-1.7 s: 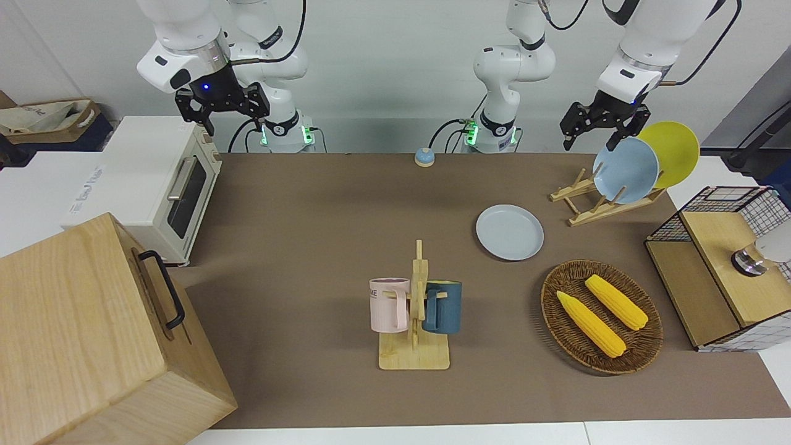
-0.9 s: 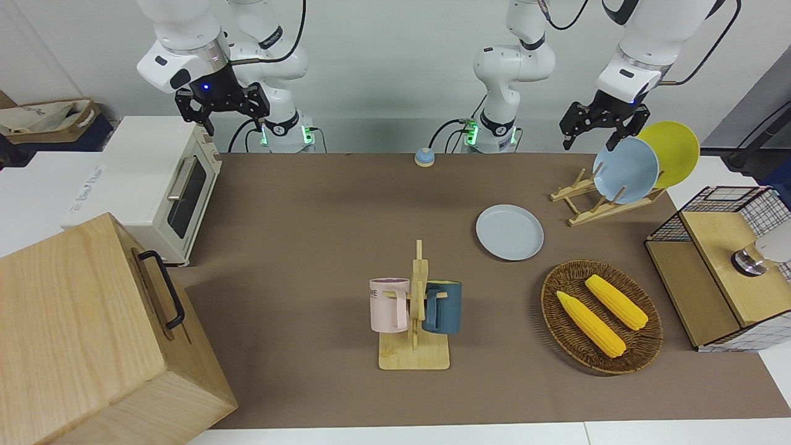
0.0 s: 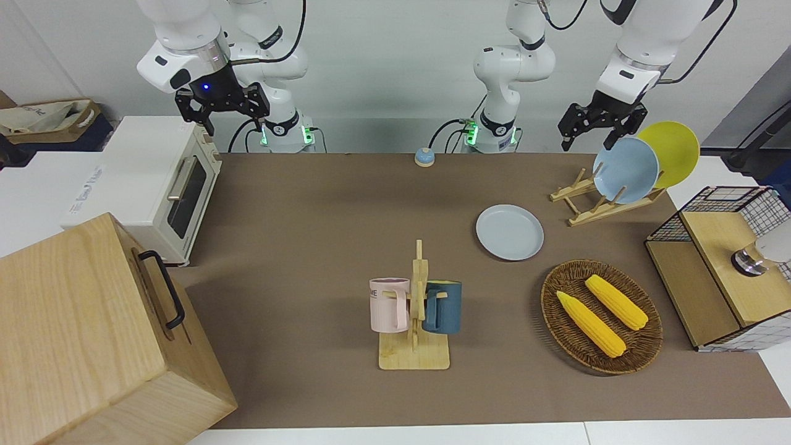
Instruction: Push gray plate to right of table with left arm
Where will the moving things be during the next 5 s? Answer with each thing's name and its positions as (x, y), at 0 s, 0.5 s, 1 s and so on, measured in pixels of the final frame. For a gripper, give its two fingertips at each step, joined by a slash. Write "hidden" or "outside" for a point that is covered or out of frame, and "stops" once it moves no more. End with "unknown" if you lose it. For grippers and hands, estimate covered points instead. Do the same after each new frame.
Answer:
robot's left gripper: (563, 149)/(602, 148) (558, 155)/(597, 155) (550, 177)/(588, 176) (547, 193)/(583, 194) (541, 201)/(576, 202) (535, 210)/(568, 211) (534, 216)/(566, 216) (529, 223)/(560, 223) (527, 228)/(557, 228) (528, 230)/(555, 229) (534, 233)/(547, 232)

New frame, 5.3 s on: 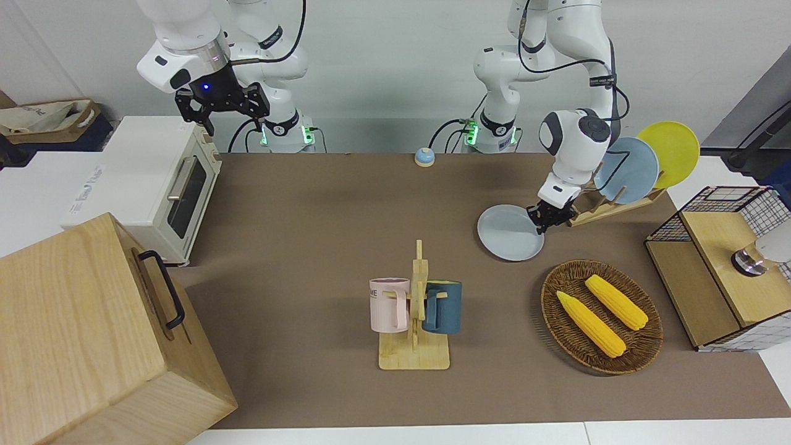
gray plate: (510, 232) (510, 233) (506, 234) (485, 233) (476, 231) (438, 226) (398, 219) (364, 221) (351, 221) (327, 221) (321, 222)
robot's left gripper: (539, 233)/(540, 233) (539, 233)/(539, 233) (530, 233)/(530, 233) (508, 232)/(509, 232) (482, 228)/(483, 228) (457, 223)/(457, 223) (427, 216)/(427, 216) (394, 218)/(394, 218) (369, 216)/(369, 216) (353, 217)/(353, 217) (351, 218)/(352, 217)

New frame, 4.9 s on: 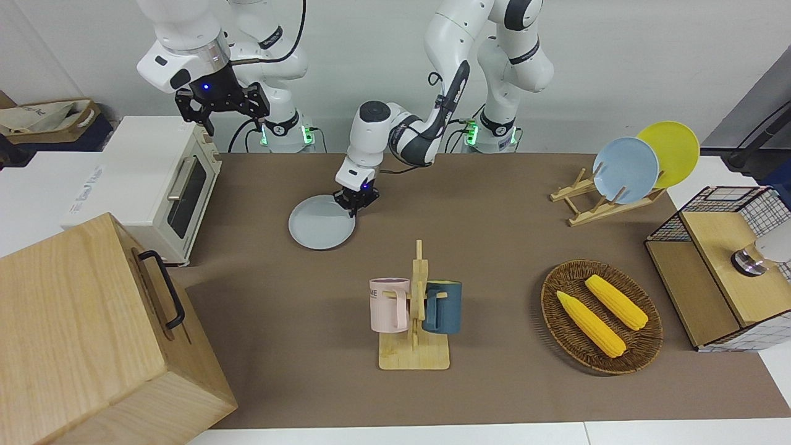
robot's left gripper: (351, 217)/(352, 217) (340, 217)/(361, 213) (337, 216)/(366, 211) (356, 217)/(386, 212) (397, 213)/(428, 209) (444, 203)/(477, 201) (491, 193)/(526, 192) (531, 175)/(568, 176) (558, 165)/(597, 166) (563, 159)/(603, 160) (564, 156)/(604, 157)

